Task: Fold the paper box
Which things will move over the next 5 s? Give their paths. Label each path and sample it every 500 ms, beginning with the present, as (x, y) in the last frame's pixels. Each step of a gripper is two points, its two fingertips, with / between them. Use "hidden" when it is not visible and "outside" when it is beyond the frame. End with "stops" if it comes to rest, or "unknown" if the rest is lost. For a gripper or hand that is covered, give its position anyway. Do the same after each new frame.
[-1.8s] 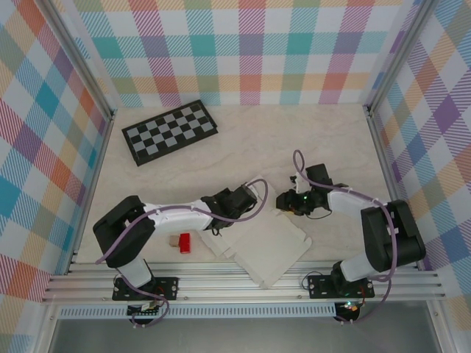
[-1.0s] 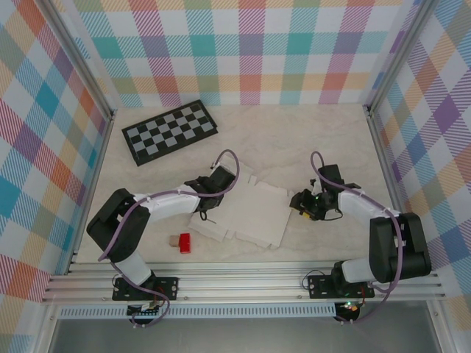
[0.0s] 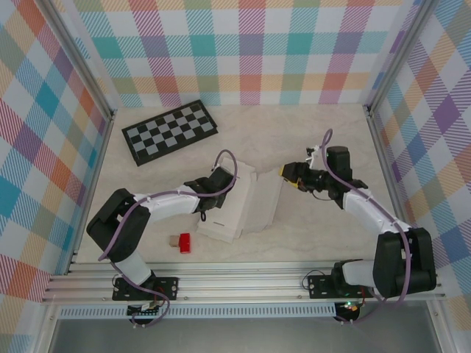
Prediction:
white paper box: (238, 200) (243, 204) (247, 209) (251, 193) (246, 200) (246, 209) (244, 212) (244, 213) (241, 215) (242, 216) (248, 217)
robot's left gripper: (212, 189)/(212, 189) (215, 194)/(215, 194) (218, 192)/(218, 192) (227, 167)/(227, 167) (234, 170)/(234, 170) (232, 180)/(232, 180) (235, 179)/(235, 179) (236, 180)/(236, 180) (234, 182)/(234, 182) (233, 185)/(233, 185) (233, 186)/(233, 186)
robot's right gripper: (279, 173)/(284, 178) (268, 155)/(273, 160) (267, 157)/(273, 161) (271, 165)/(278, 168) (276, 162)/(282, 164) (274, 170)/(279, 170) (265, 181)/(268, 181) (259, 183)/(262, 182) (253, 187)/(256, 185) (250, 189)/(254, 186) (248, 188)/(254, 185)

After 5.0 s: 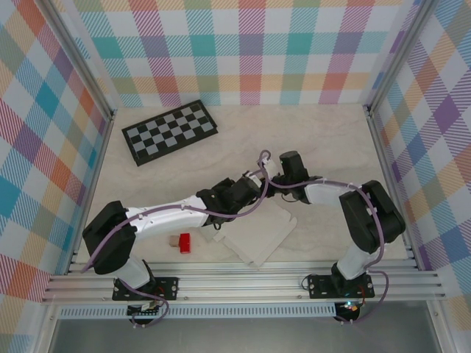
white paper box: (248, 217) (253, 215) (258, 213) (258, 217) (257, 219) (253, 212) (261, 223) (255, 220) (255, 216) (254, 211) (248, 198)
robot's left gripper: (233, 186)/(233, 186) (236, 187)/(236, 187) (238, 189)/(238, 189) (228, 188)/(228, 188) (232, 186)/(232, 186) (244, 175)/(244, 175) (247, 193)/(247, 193) (235, 184)/(235, 184) (234, 181)/(234, 181) (226, 179)/(226, 179) (236, 162)/(236, 162)
robot's right gripper: (248, 188)/(254, 185) (250, 186)/(256, 183) (248, 184)/(252, 181) (246, 189)/(250, 185) (259, 182)/(263, 180) (275, 176)/(281, 176) (277, 178)/(281, 177) (280, 176)/(284, 176) (269, 174)/(273, 175) (274, 178)/(279, 179) (272, 170)/(277, 171)

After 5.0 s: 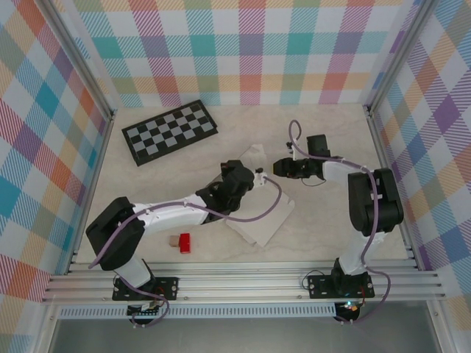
white paper box: (248, 198) (249, 203) (251, 209) (252, 214) (252, 215) (252, 215) (252, 215) (253, 216) (251, 218) (244, 223) (244, 223)
robot's left gripper: (236, 162)/(236, 162) (238, 169)/(238, 169) (245, 176)/(245, 176) (250, 189)/(250, 189) (239, 191)/(239, 191) (238, 192)/(238, 192) (238, 192)/(238, 192) (238, 192)/(238, 192) (239, 192)/(239, 192) (244, 196)/(244, 196) (213, 177)/(213, 177)
robot's right gripper: (272, 170)/(277, 171) (272, 187)/(274, 187) (265, 188)/(267, 189) (261, 187)/(263, 188) (277, 178)/(280, 178) (269, 166)/(272, 166) (261, 179)/(263, 179) (254, 186)/(256, 186) (251, 190)/(254, 187) (240, 191)/(243, 186) (246, 183)/(249, 179)

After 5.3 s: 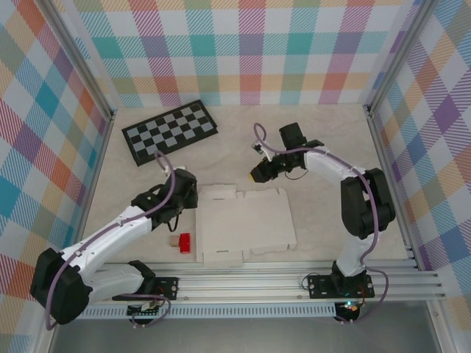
white paper box: (244, 223) (244, 223) (244, 219) (243, 216) (243, 213) (244, 213) (245, 214) (247, 210) stops
robot's left gripper: (182, 193)/(191, 192) (181, 221)/(189, 216) (194, 216)/(198, 214) (199, 220)/(199, 219) (198, 206)/(198, 206) (207, 194)/(207, 194) (209, 188)/(209, 188) (218, 181)/(218, 181) (219, 180)/(219, 180) stops
robot's right gripper: (249, 178)/(252, 173) (246, 168)/(249, 162) (242, 169)/(244, 164) (242, 176)/(244, 172) (245, 179)/(248, 175) (238, 170)/(240, 165) (258, 161)/(259, 159) (247, 165)/(247, 163) (256, 158)/(255, 158) (258, 162)/(256, 162) (252, 169)/(250, 168)

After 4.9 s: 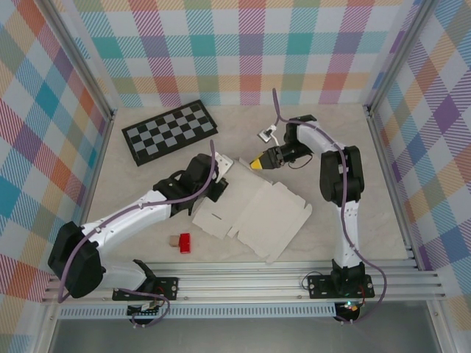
white paper box: (251, 210) (238, 218) (227, 222) (227, 230) (227, 234) (226, 229) (226, 226) (222, 233) (220, 236) (228, 219) (232, 212)
red block: (185, 243) (185, 243) (185, 243) (186, 254) (188, 263) stops
robot's left gripper: (221, 178)/(221, 178) (220, 178)/(220, 178) (222, 180)/(222, 180) (216, 194)/(216, 194) (218, 194)/(218, 194) (222, 183)/(222, 183) (224, 193)/(224, 193) (228, 205)/(228, 205) (222, 203)/(222, 203) (228, 174)/(228, 174) (235, 174)/(235, 174)
robot's right gripper: (252, 168)/(250, 168) (249, 179)/(249, 179) (245, 192)/(246, 191) (246, 198)/(248, 197) (246, 196)/(247, 194) (253, 188)/(255, 187) (256, 190)/(258, 189) (258, 199)/(260, 196) (255, 211)/(256, 206) (259, 188)/(261, 183) (266, 182)/(270, 178)

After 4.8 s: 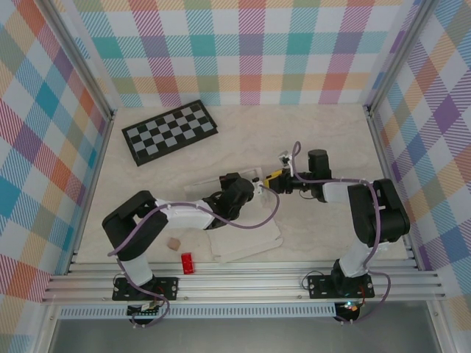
white paper box: (233, 214) (230, 210) (230, 210) (229, 210) (229, 211) (228, 212) (230, 211) (233, 211) (235, 210) (228, 210) (220, 210)
robot's left gripper: (234, 175)/(234, 175) (233, 173)/(233, 173) (233, 174)/(233, 174) (234, 179)/(234, 179) (233, 184)/(233, 184) (232, 186)/(232, 186) (230, 185)/(230, 185) (228, 184)/(228, 184) (230, 185)/(230, 185) (230, 184)/(230, 184) (232, 192)/(232, 192)
robot's right gripper: (264, 182)/(267, 179) (274, 183)/(278, 182) (266, 183)/(269, 181) (259, 192)/(261, 188) (252, 194)/(255, 189) (248, 191)/(251, 185) (243, 188)/(247, 182) (237, 184)/(241, 178) (237, 177)/(237, 177) (236, 176)/(236, 176) (229, 185)/(229, 184)

